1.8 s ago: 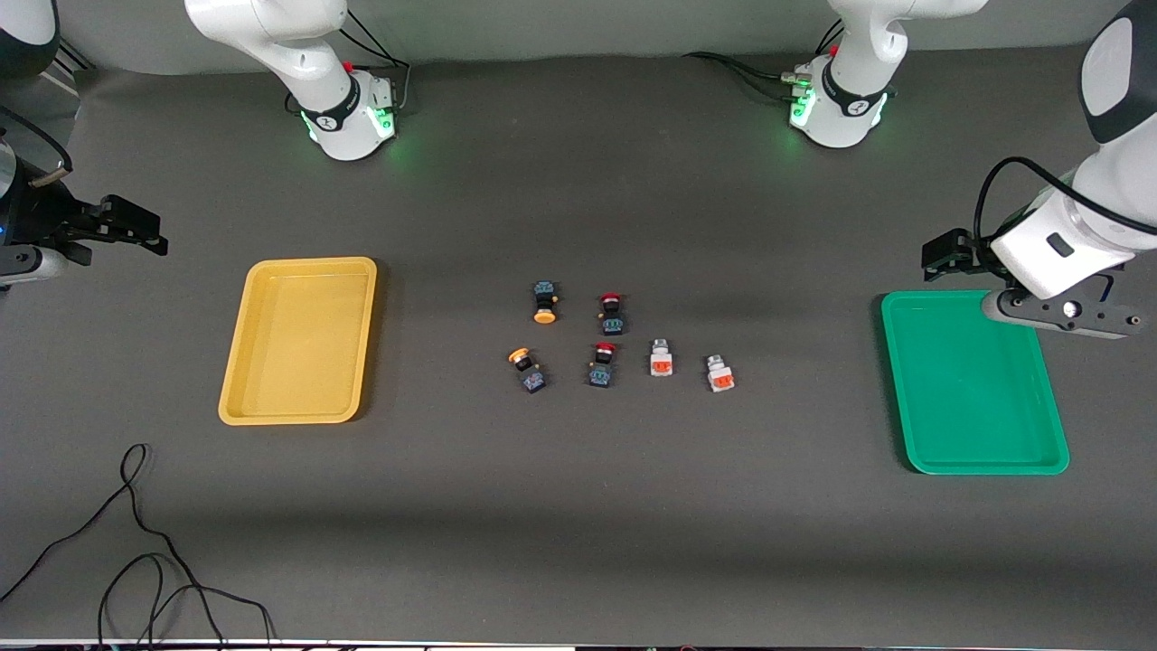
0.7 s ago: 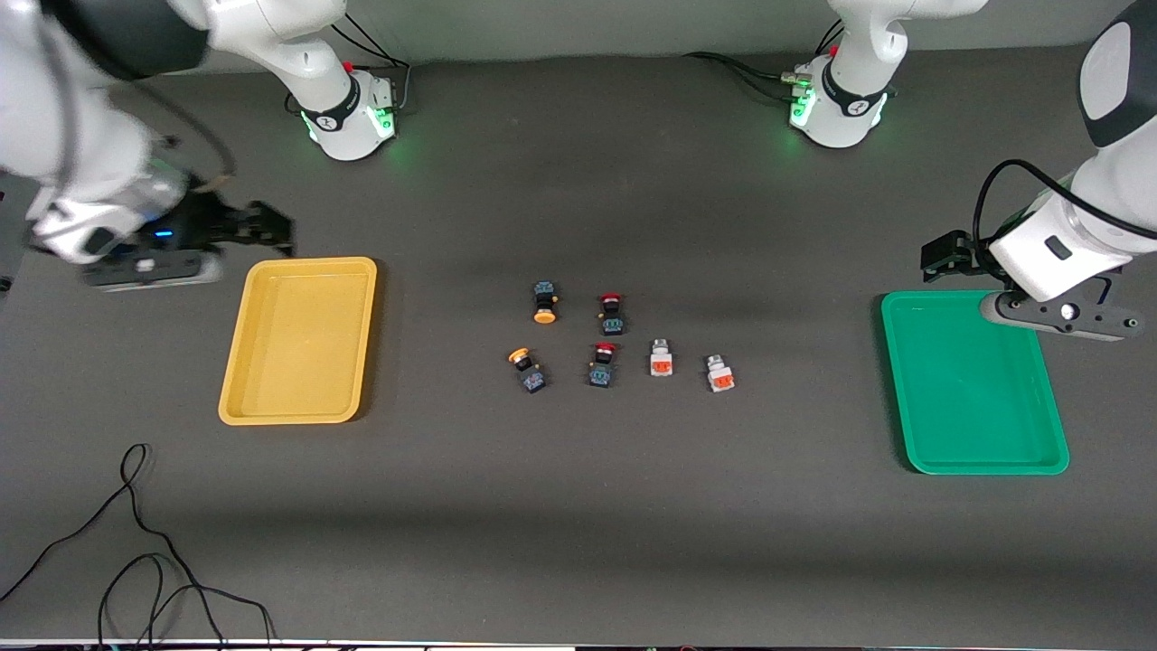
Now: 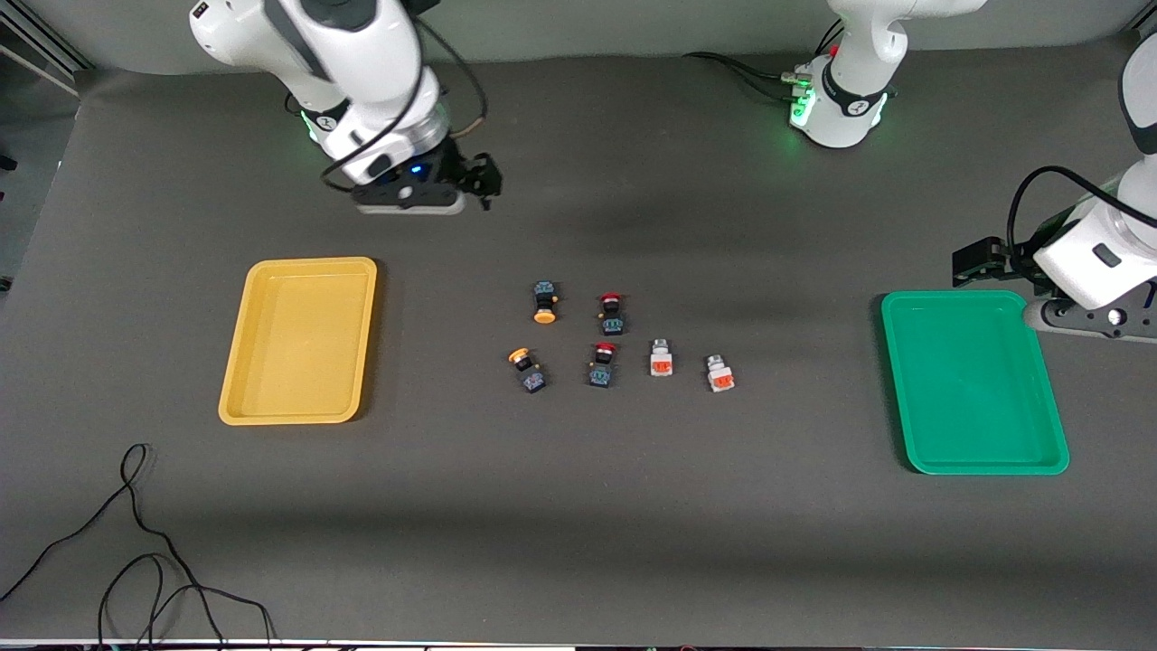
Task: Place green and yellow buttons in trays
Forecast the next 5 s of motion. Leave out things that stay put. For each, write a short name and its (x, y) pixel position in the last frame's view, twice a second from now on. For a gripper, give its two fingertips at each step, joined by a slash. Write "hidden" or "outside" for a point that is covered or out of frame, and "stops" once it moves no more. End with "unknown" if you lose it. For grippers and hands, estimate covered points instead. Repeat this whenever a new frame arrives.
black button with yellow cap: (544, 302) (544, 302) (544, 302) (544, 302) hidden hidden hidden (235, 302) (235, 317) (257, 334) (273, 346)
white and orange button: (720, 373) (720, 373) (720, 373) (720, 373) (720, 373) hidden hidden (765, 367) (888, 360) (1010, 364) (1024, 381)
robot's left gripper: (958, 281)/(1032, 288) (917, 293)/(989, 305) (832, 318)/(897, 324) (732, 358)/(788, 358) (714, 386)/(763, 385) (705, 377)/(752, 374) (710, 372)/(743, 371) (744, 377)/(766, 375) (878, 350)/(907, 348) (1009, 354)/(1036, 357) (1007, 384)/(1032, 387)
robot's right gripper: (424, 205)/(484, 206) (476, 217)/(532, 218) (506, 279)/(554, 279) (512, 299)/(557, 300) (523, 310)/(554, 311) (531, 314)/(547, 315) (494, 285)/(513, 288) (301, 310)/(323, 309) (202, 333)/(220, 329) (259, 347)/(274, 343) (262, 359)/(285, 352)

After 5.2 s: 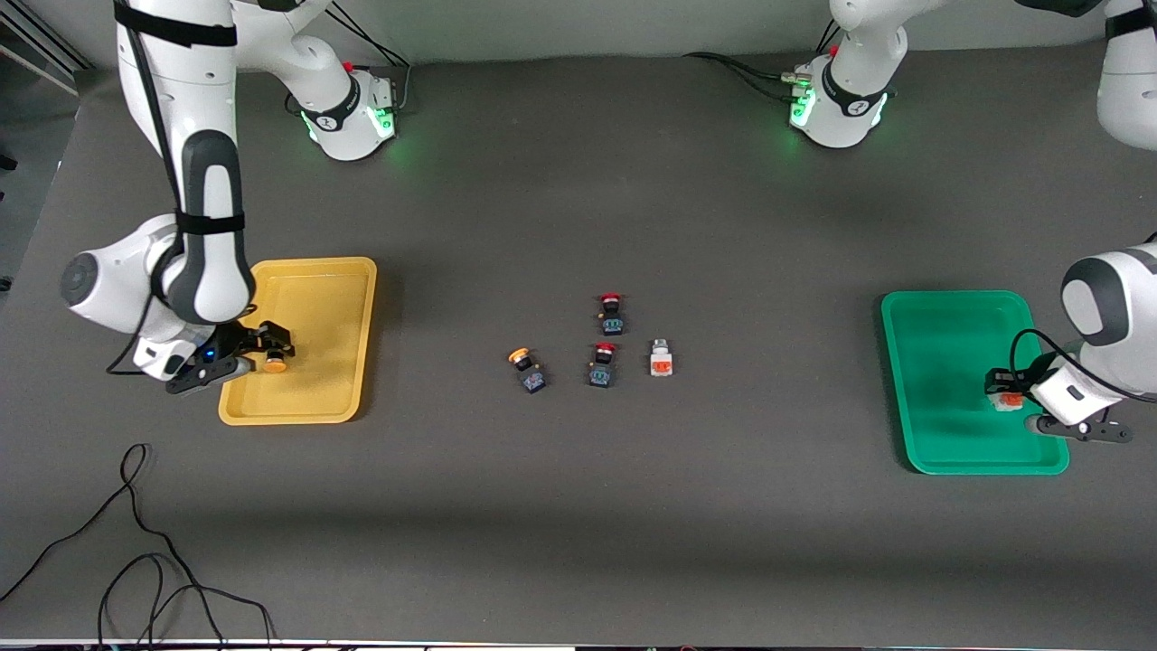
black button with yellow cap: (526, 369) (526, 369) (526, 369) (526, 369) hidden hidden hidden hidden (378, 327) (286, 325) (291, 327)
white and orange button: (662, 358) (662, 358) (662, 358) (662, 358) (662, 358) (662, 358) hidden hidden hidden (890, 347) (967, 360)
robot's left gripper: (989, 389)/(1013, 392) (991, 391)/(1014, 394) (985, 385)/(1037, 391) (949, 369)/(996, 371) (773, 367)/(826, 356) (671, 365)/(720, 355) (641, 371)/(686, 362) (644, 368)/(674, 363) (683, 378)/(704, 373) (818, 364)/(845, 357) (966, 372)/(994, 370)
robot's right gripper: (254, 365)/(289, 352) (211, 376)/(263, 360) (336, 369)/(393, 356) (463, 354)/(519, 338) (492, 376)/(540, 362) (506, 383)/(549, 370) (517, 384)/(537, 379) (490, 372)/(512, 367) (367, 346)/(392, 345) (244, 329)/(267, 328) (276, 334)/(296, 334)

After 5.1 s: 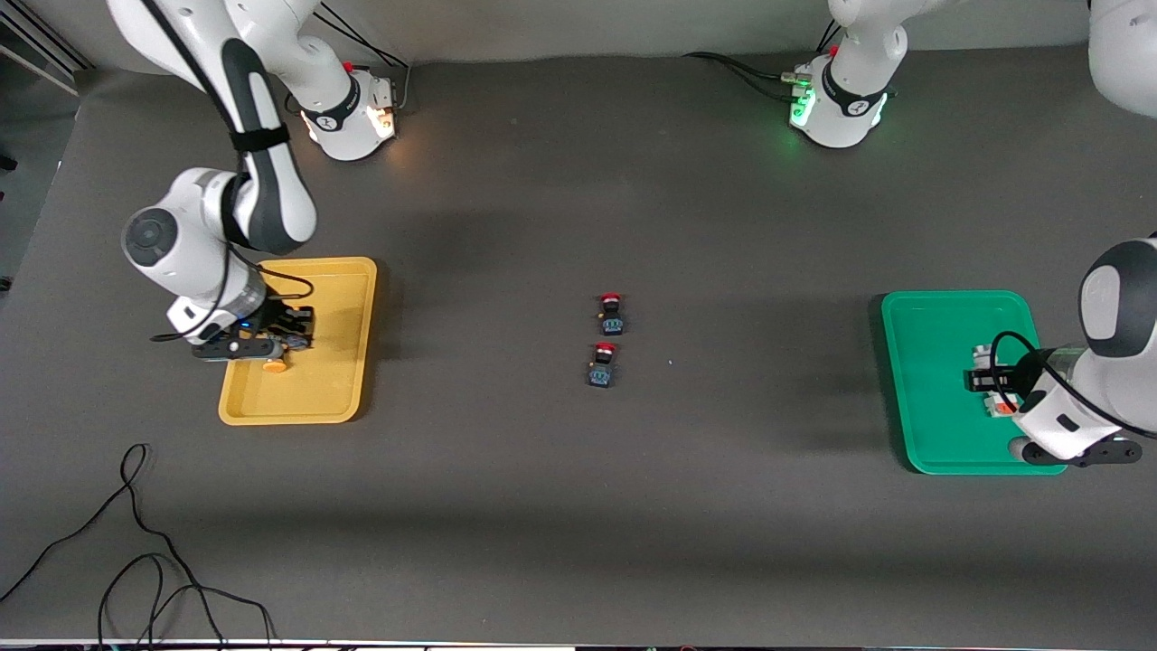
black button with yellow cap: (298, 327) (333, 332) stops
white and orange button: (985, 363) (947, 381) (929, 380) stops
robot's left gripper: (970, 376)/(998, 375) (934, 392)/(957, 392) (917, 388)/(938, 388) (931, 381)/(977, 381) (995, 291)/(1065, 292) (1031, 253)/(1114, 254) (1011, 254)/(1089, 258) (991, 252)/(1071, 257) (971, 259)/(1053, 266) (954, 260)/(1033, 269) (953, 263)/(1031, 272)
robot's right gripper: (285, 336)/(306, 335) (320, 340)/(341, 339) (303, 346)/(349, 341) (266, 328)/(323, 321) (209, 299)/(278, 291) (132, 283)/(200, 276) (115, 270)/(178, 263) (96, 268)/(162, 262) (100, 272)/(166, 266) stops

